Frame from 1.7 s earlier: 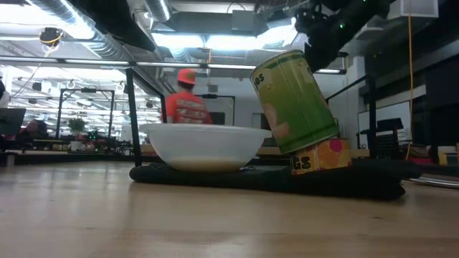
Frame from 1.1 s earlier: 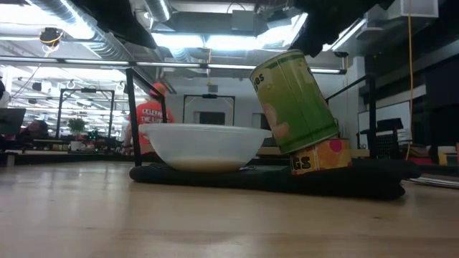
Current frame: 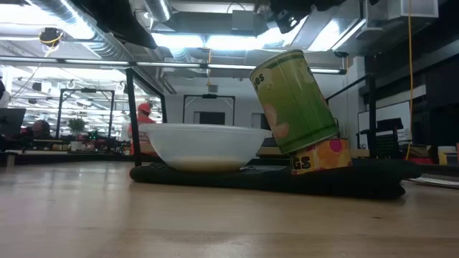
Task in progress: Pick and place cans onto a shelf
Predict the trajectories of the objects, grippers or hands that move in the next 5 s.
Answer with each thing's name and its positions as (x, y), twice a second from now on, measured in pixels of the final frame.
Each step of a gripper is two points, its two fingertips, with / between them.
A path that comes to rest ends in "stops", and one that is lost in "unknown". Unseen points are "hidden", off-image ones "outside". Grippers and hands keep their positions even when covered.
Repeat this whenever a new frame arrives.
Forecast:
tall green oranges can: (294, 102) (294, 102) (294, 102) (296, 103) (298, 104) (301, 103) (302, 103) (287, 85) (273, 80) (268, 100) (270, 117)
robot's right gripper: outside outside/(263, 5) (303, 15)/(273, 36) (317, 48)/(289, 62) (309, 64)/(297, 69) (315, 65)/(311, 67) (319, 62)/(319, 63) (305, 46)/(305, 46) (268, 47)/(268, 47) (266, 76)/(266, 76) (265, 96)/(265, 96)

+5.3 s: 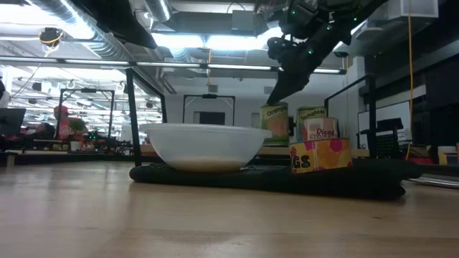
robot's right gripper: (268, 103)/(268, 103) (269, 105)/(269, 105) (270, 105)/(270, 105) (269, 104)/(270, 105) (282, 81)/(282, 82) (362, 41)/(360, 47) outside outside outside outside outside

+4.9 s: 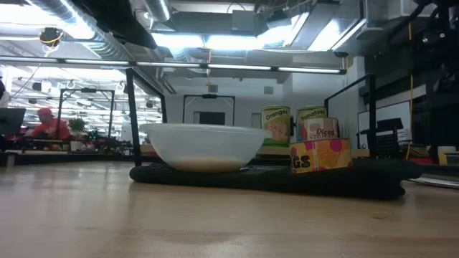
short green and orange can: hidden (456, 162) (455, 162) (454, 162) (455, 162) (426, 135) (378, 89) (330, 44) (326, 81) (323, 118) (321, 133)
robot's right gripper: outside outside outside outside outside outside (427, 41)/(427, 41) (347, 19)/(347, 19) (293, 61)/(293, 61) (292, 70)/(292, 70) (303, 55)/(299, 63)

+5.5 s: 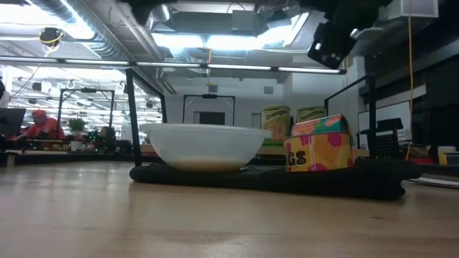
short green and orange can: (321, 133) (321, 133) (321, 133) (321, 134) (318, 135) (316, 136) (312, 135) (308, 134) (312, 131) (318, 128) (318, 126)
robot's left gripper: outside outside (281, 52)/(284, 41) (284, 108)/(288, 100) (283, 130)/(287, 123) (284, 130)/(288, 123) (284, 130)/(288, 123) (283, 139)/(288, 132) (296, 125)/(301, 116) (299, 121)/(300, 120) (300, 121)/(300, 120)
robot's right gripper: (336, 27)/(324, 51) (406, 47)/(380, 69) (412, 106)/(391, 120) (387, 121)/(370, 132) (371, 121)/(358, 129) (355, 122)/(345, 128) (352, 157)/(343, 159) (344, 150)/(336, 153) (343, 149)/(334, 152) (342, 148)/(333, 151) (357, 132)/(345, 139)

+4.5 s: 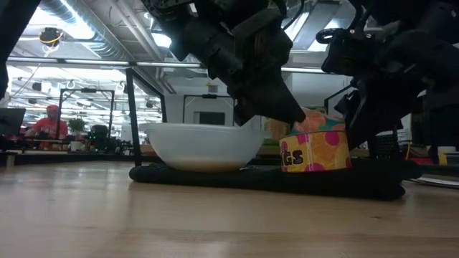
short green and orange can: (318, 128) (318, 126) (302, 113) (251, 102) (205, 115) (206, 126) (216, 126) (213, 126) (214, 127) (224, 127) (234, 124)
robot's left gripper: (299, 121)/(300, 120) (300, 121)/(300, 120) (287, 100)/(287, 100) (238, 87)/(238, 87) (193, 106)/(193, 106) (193, 111)/(191, 111) (205, 109)/(202, 109) (212, 108)/(209, 108) (219, 116)/(216, 116) (224, 114)/(223, 114) (238, 108)/(238, 108)
robot's right gripper: (342, 148)/(333, 151) (357, 132)/(345, 139) (366, 65)/(351, 80) (366, 25)/(350, 43) (358, 25)/(342, 42) (352, 29)/(338, 45) (343, 27)/(332, 42) (336, 30)/(326, 43) (333, 26)/(323, 39) stops

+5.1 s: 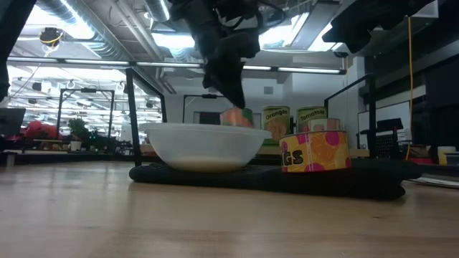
short green and orange can: (236, 123) (243, 125) (250, 128) (251, 129) (251, 129) (251, 129) (251, 129) (254, 128) (262, 127) stops
robot's left gripper: (242, 106)/(242, 106) (250, 102)/(252, 101) (248, 86)/(250, 85) (209, 25)/(209, 22) (199, 32)/(198, 29) (199, 76)/(197, 73) (204, 70)/(202, 66) stops
robot's right gripper: (332, 25)/(323, 39) (332, 25)/(323, 39) (324, 15)/(315, 28) (286, 22)/(280, 31) (264, 80)/(260, 82) (266, 98)/(261, 99) (264, 119)/(258, 118) (258, 122)/(257, 122) (249, 111)/(250, 111) (252, 117)/(253, 118) (247, 113)/(252, 116)

